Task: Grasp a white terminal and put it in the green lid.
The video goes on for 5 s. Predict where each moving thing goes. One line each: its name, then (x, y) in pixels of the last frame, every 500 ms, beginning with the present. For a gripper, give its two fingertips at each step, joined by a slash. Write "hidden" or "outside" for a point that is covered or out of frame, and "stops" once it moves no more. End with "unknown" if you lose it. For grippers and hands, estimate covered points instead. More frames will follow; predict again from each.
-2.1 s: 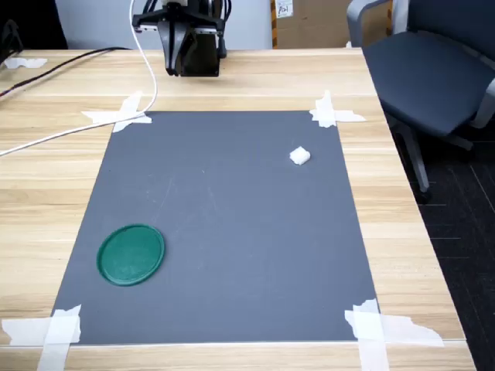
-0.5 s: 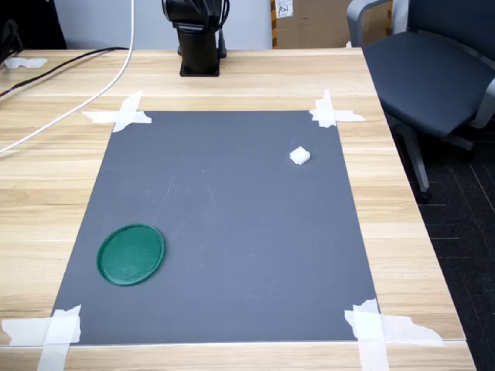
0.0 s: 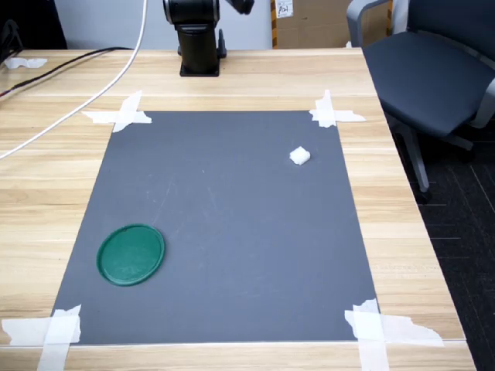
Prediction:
gripper: (248, 10)/(248, 10) (266, 25)/(266, 25) (274, 45)/(274, 45) (287, 56)/(284, 57) (307, 64)/(301, 72) (303, 81)/(300, 89) (303, 93)/(294, 117) (297, 97)/(289, 125) (305, 107)/(305, 135) (304, 124)/(304, 154) (303, 135)/(304, 166)

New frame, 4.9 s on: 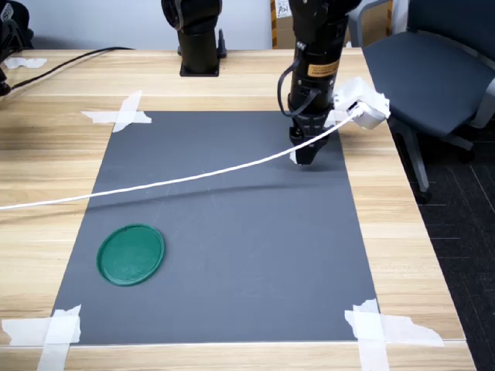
white terminal: (300, 155) (300, 155) (300, 154) (299, 148) hidden hidden hidden hidden hidden (135, 252) (135, 252)
gripper: (303, 133)/(304, 164) (300, 139)/(301, 170) (303, 146)/(304, 163) (286, 144)/(281, 160) (215, 148)/(195, 164) (120, 172)/(88, 188) (129, 211)/(101, 227) (144, 229)/(119, 246) (147, 234)/(111, 260) (140, 233)/(108, 250) (106, 198)/(106, 198)

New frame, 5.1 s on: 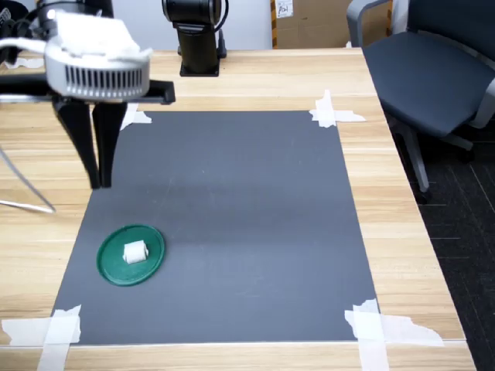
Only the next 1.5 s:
gripper: (106, 190)/(106, 190) (135, 66)/(135, 66) outside (178, 31)/(178, 31)

